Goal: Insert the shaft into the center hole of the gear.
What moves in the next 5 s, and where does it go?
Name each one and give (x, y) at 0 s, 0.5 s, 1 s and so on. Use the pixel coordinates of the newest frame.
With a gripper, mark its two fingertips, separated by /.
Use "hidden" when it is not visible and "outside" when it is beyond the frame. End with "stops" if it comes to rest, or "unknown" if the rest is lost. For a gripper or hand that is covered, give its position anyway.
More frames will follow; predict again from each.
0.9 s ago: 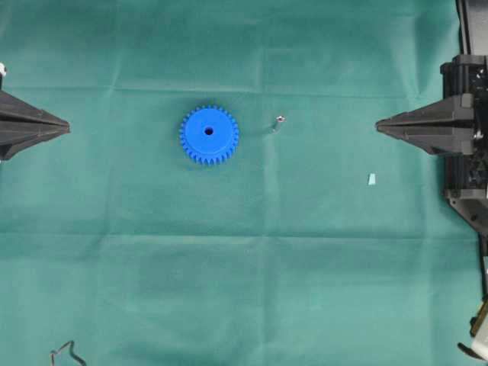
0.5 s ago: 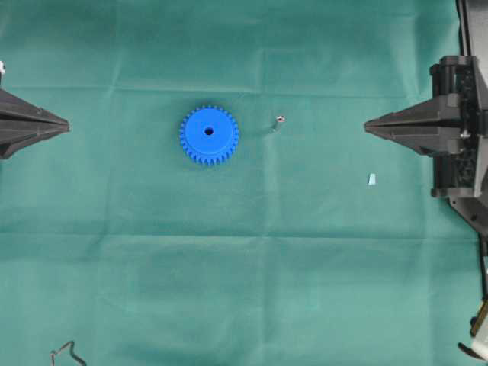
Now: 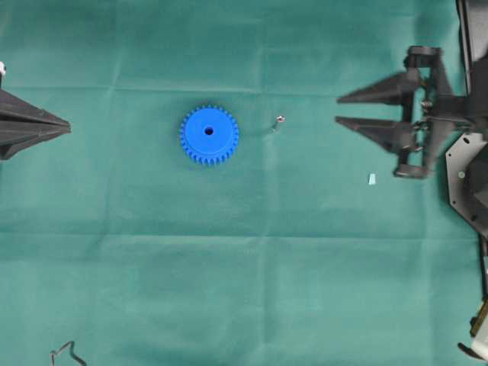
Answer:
small metal shaft: (278, 123) (278, 123) (278, 123) (278, 123) (278, 123) (277, 113) (255, 117) (239, 120) (224, 122) (208, 124) (207, 121)
robot's right gripper: (339, 125)/(342, 92) (285, 127)/(296, 85) (274, 130)/(288, 94) (276, 121)/(281, 108) (277, 121)/(279, 114) (281, 113)/(283, 105) (259, 118)/(261, 109) (212, 117)/(213, 109) (209, 126)/(211, 118) (206, 124)/(208, 116) (202, 119)/(204, 111)

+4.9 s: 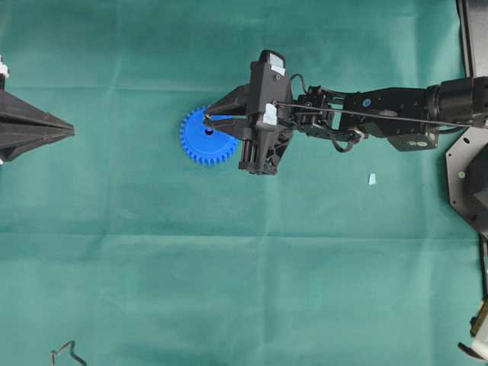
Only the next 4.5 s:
small metal shaft: (207, 121) (204, 122) (210, 124) (210, 125) (209, 126) (209, 129) stops
robot's right gripper: (203, 120)/(205, 112) (200, 124)/(203, 116) (205, 123)/(207, 115) (202, 121)/(204, 113) (202, 126)/(204, 118) (204, 131)/(206, 124) (204, 132)/(206, 124) (195, 147)/(208, 103) (217, 122)/(227, 68) (282, 122)/(290, 65)

